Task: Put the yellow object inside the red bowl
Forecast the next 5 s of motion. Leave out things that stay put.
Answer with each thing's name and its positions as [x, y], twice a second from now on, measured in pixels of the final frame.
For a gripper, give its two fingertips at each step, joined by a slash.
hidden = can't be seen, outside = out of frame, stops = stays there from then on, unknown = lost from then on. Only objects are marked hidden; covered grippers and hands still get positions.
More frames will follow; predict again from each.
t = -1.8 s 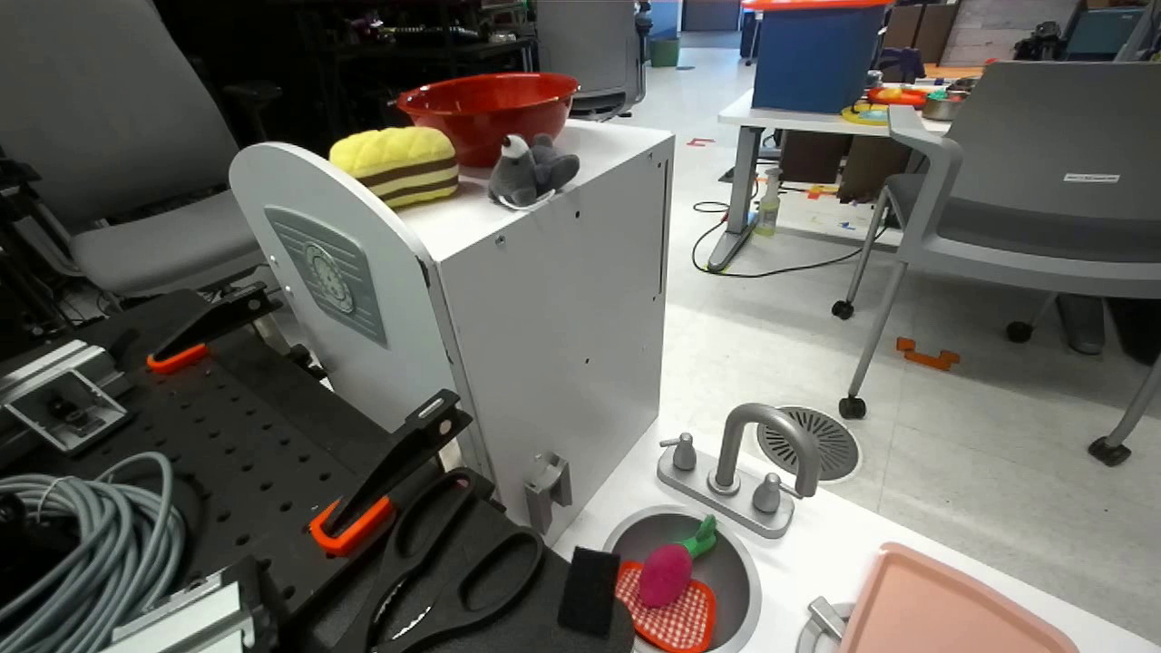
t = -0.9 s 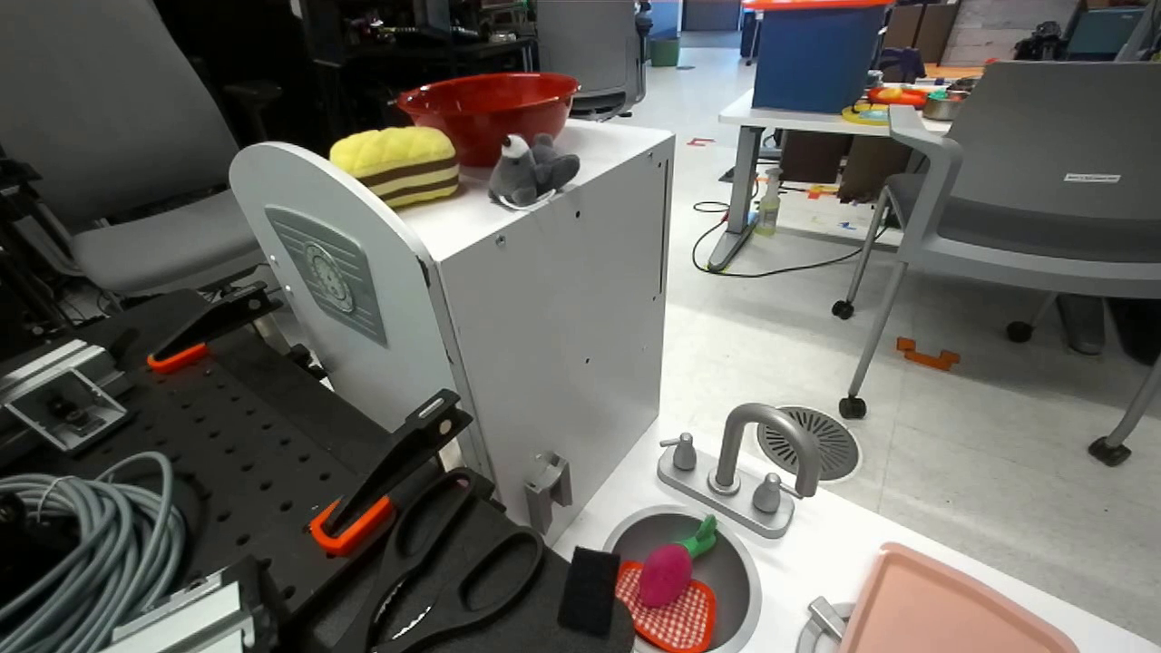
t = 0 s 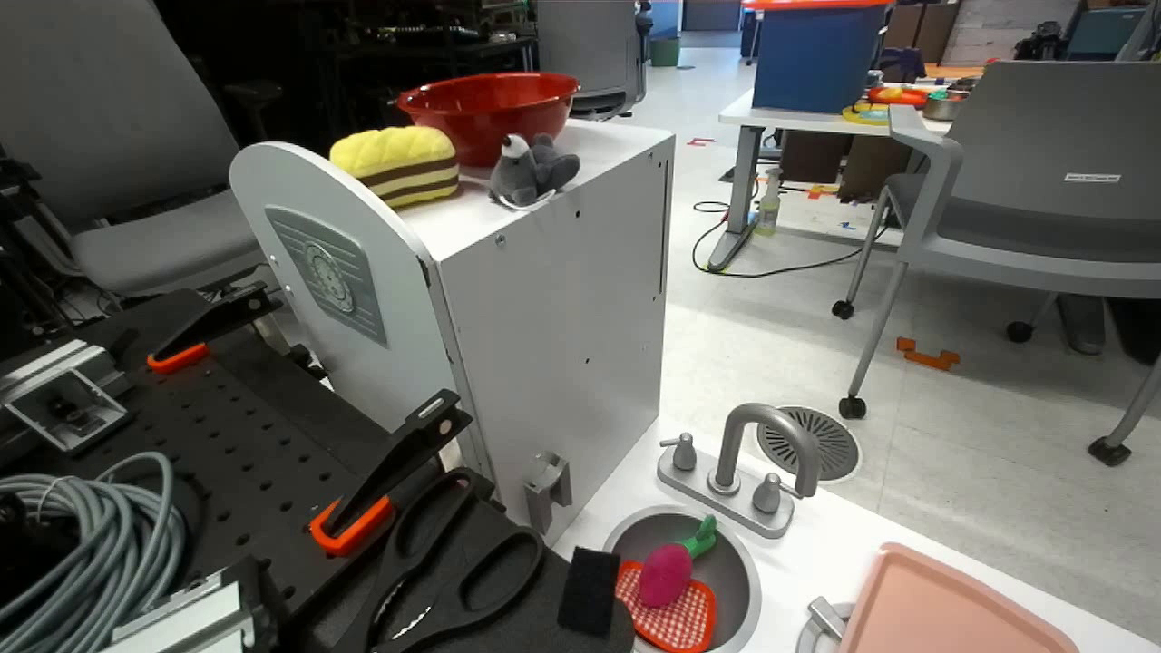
black robot gripper: [339, 44]/[443, 16] [361, 37]/[456, 13] [379, 43]/[462, 17] [388, 62]/[467, 43] [397, 84]/[472, 72] [406, 106]/[477, 101] [411, 104]/[482, 102] [402, 90]/[470, 80] outside outside outside

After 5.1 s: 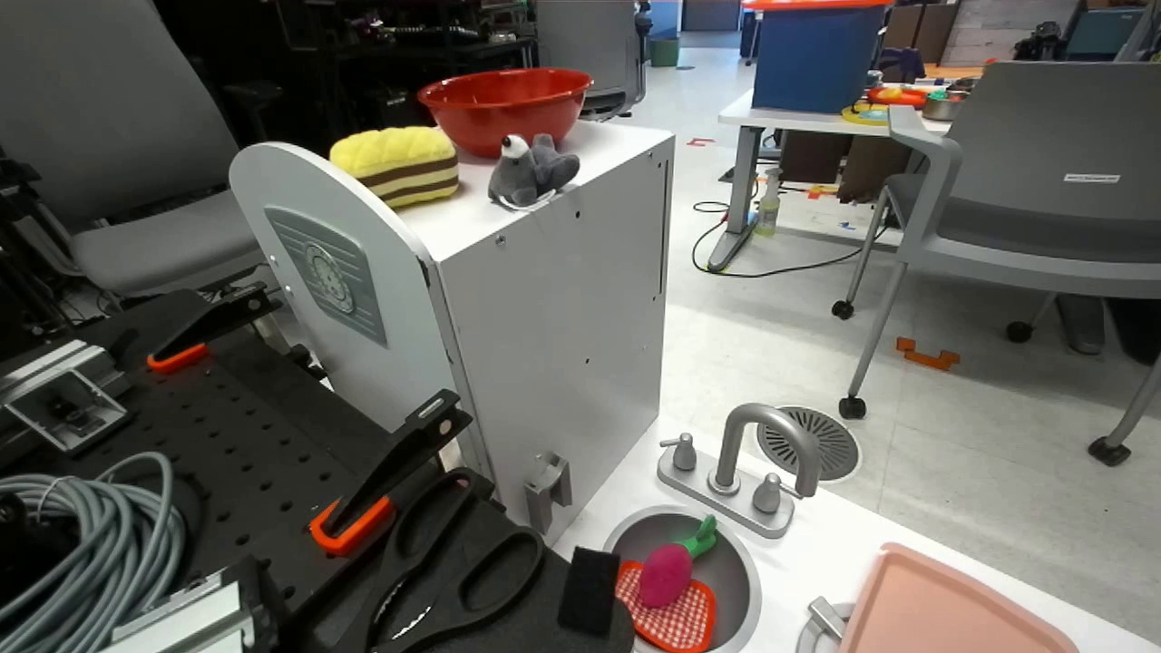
black robot gripper: outside outside [321, 51]/[399, 18] [335, 55]/[406, 27] [350, 60]/[414, 36] [383, 52]/[450, 36] [400, 42]/[464, 36] [388, 24]/[439, 31] outside [290, 11]/[290, 29] [287, 17]/[286, 36]

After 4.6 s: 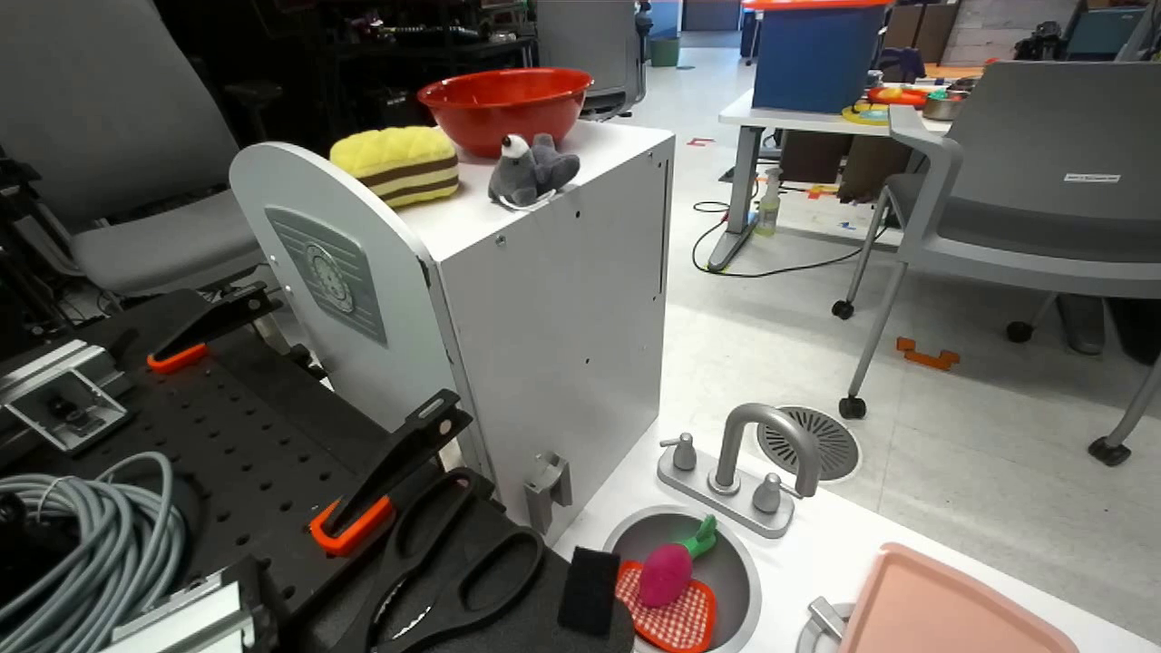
black robot gripper: [290, 11]/[290, 29] [287, 18]/[285, 38] [292, 25]/[292, 48] [306, 31]/[309, 55] [319, 29]/[329, 52] [333, 28]/[350, 48] [349, 46]/[371, 71] [353, 76]/[375, 105] [360, 104]/[387, 137] [378, 124]/[420, 160] [386, 132]/[431, 169]

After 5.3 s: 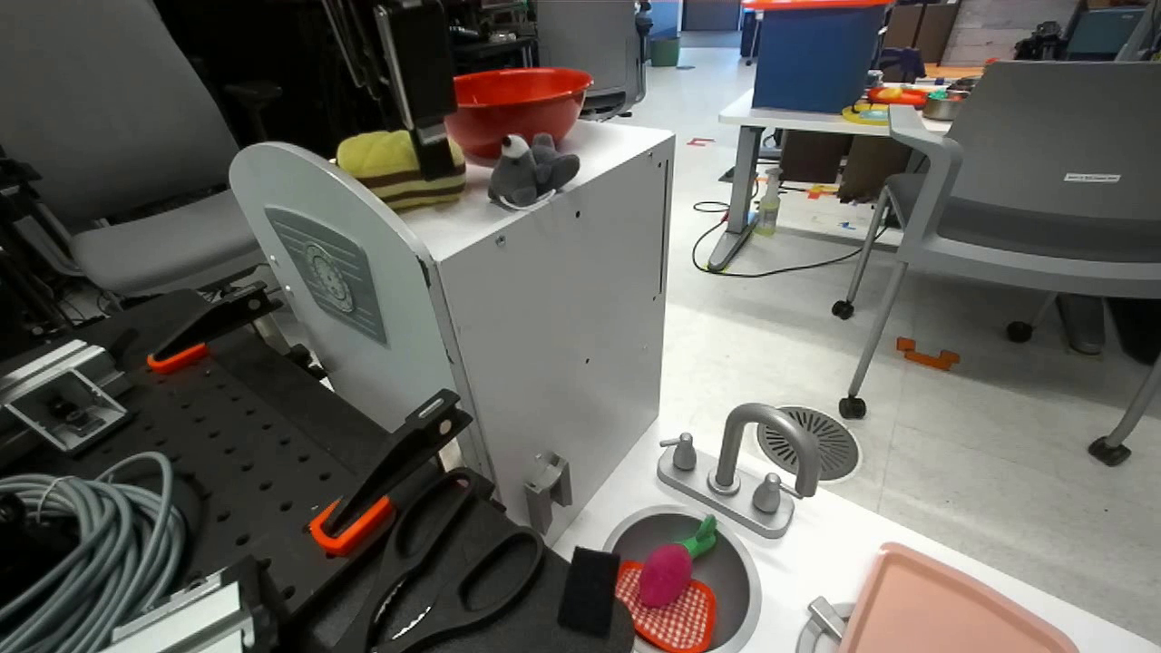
yellow plush cake with brown stripes: [401, 170] [407, 168] [407, 164] [398, 157] [377, 136] [352, 109] [323, 69] [355, 36] [397, 4] [436, 6] [475, 13]
black robot gripper: [390, 136]/[437, 174] [404, 141]/[433, 167] [404, 139]/[429, 162] [393, 132]/[419, 155] [372, 112]/[399, 136] [348, 87]/[374, 111] [324, 49]/[348, 71] outside outside outside outside

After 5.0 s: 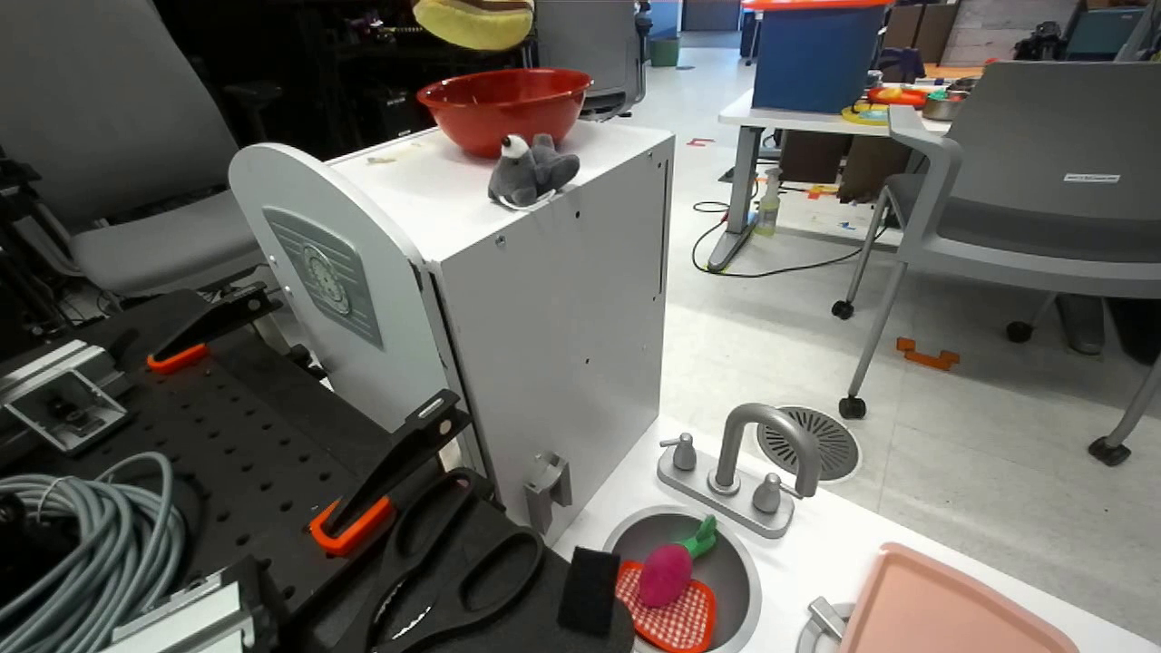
yellow plush cake with brown stripes: [475, 13] [503, 60] [466, 88] stops

